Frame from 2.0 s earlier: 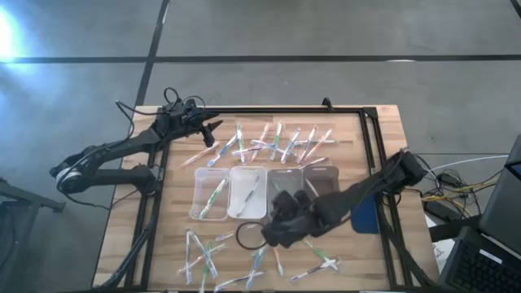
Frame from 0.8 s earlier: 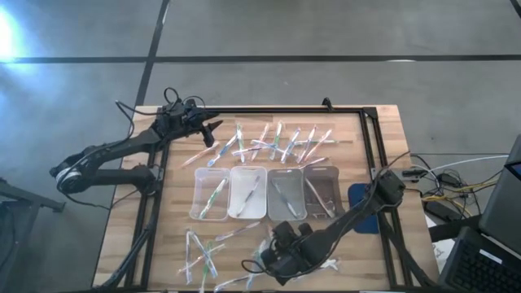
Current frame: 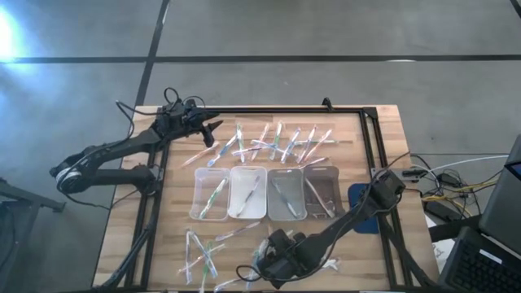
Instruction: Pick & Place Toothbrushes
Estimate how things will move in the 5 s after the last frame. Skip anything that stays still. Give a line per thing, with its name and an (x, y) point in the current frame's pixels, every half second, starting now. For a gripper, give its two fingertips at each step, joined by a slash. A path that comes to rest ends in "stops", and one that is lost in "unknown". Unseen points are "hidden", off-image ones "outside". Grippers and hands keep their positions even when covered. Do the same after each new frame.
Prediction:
orange wrapped toothbrush: (275, 251) (275, 251) (275, 251) (274, 250) (274, 249) (273, 247) (271, 245) (289, 223) (289, 210) (288, 199) (307, 185)
robot's right gripper: (270, 257)/(278, 251) (273, 255)/(281, 249) (274, 255)/(279, 251) (276, 253)/(277, 252) (276, 253)/(277, 252) (276, 253)/(277, 252) (275, 254)/(275, 253) (281, 235)/(282, 234) (296, 220)/(297, 220) (295, 207)/(296, 206) (307, 187)/(307, 187)

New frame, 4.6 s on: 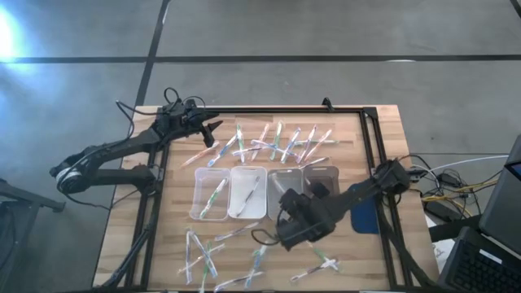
orange wrapped toothbrush: (287, 197) (312, 182) (330, 172) (329, 179) (326, 185) (322, 187) (320, 188) (320, 190) (319, 193) stops
robot's right gripper: (295, 202)/(296, 202) (314, 185)/(314, 184) (331, 179)/(332, 179) (332, 190)/(333, 189) (327, 193)/(328, 193) (326, 193)/(326, 193) (324, 194)/(324, 194) (324, 196)/(325, 196) (323, 199)/(323, 199) stops

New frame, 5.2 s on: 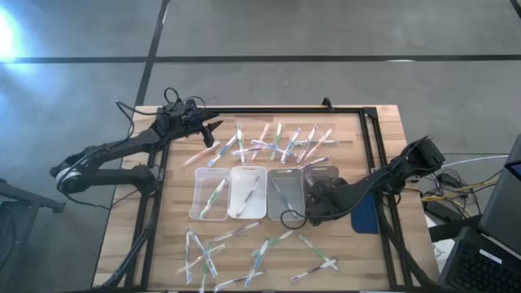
robot's right gripper: (320, 202)/(323, 198) (319, 204)/(325, 198) (315, 202)/(319, 197) (308, 185)/(309, 183) (309, 152)/(310, 151) (304, 132)/(307, 127) (284, 125)/(286, 118) (287, 135)/(286, 126) (288, 141)/(284, 135) (291, 146)/(287, 140) (292, 150)/(287, 145)

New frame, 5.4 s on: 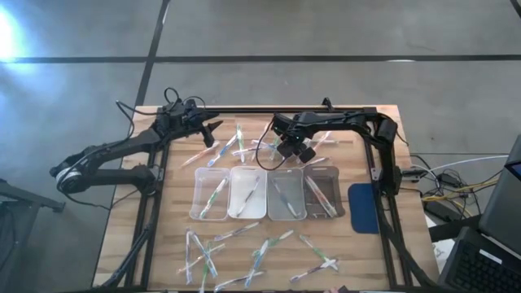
blue wrapped toothbrush: (291, 145) (293, 144) (293, 138) (292, 132) (285, 133) (277, 144) (275, 162) (275, 181) (278, 189) (278, 192) (281, 195)
robot's right gripper: (291, 151)/(287, 146) (290, 146)/(290, 145) (292, 132)/(291, 131) (290, 128)/(289, 127) (284, 134)/(284, 133) (276, 146)/(276, 146) (279, 166)/(280, 165) (275, 183)/(276, 182) (279, 189)/(279, 189) stops

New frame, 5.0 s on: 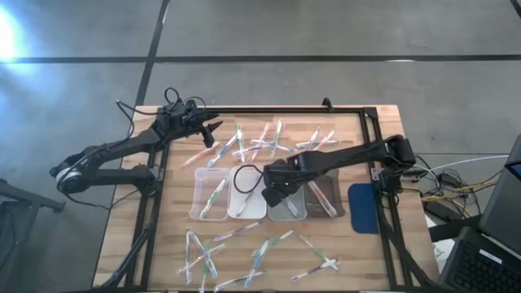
robot's right gripper: (280, 193)/(281, 193) (282, 192)/(283, 191) (283, 193)/(283, 192) (285, 195)/(285, 195) (279, 197)/(283, 194) (292, 197)/(297, 194) (309, 198)/(309, 198) (315, 201)/(315, 201) (307, 203)/(307, 203) (313, 192)/(313, 192) (314, 150)/(314, 150)

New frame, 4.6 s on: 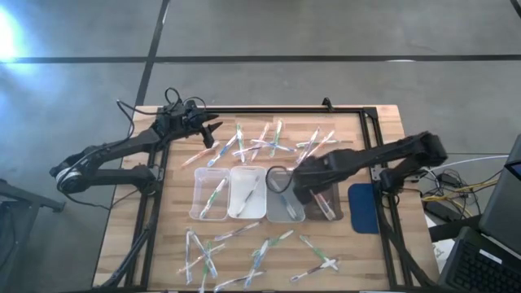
robot's left gripper: (218, 115)/(222, 122) (218, 116)/(222, 122) (218, 116)/(222, 122) (218, 116)/(222, 122) (218, 116)/(222, 122) (218, 116)/(222, 122) (220, 119)/(223, 125) (216, 143)/(215, 152) (202, 170)/(198, 178) (189, 209)/(182, 215) (193, 234)/(188, 238)
robot's right gripper: (312, 186)/(312, 186) (314, 142)/(314, 142) (309, 142)/(309, 142) (323, 152)/(323, 152) (334, 156)/(334, 156) stops

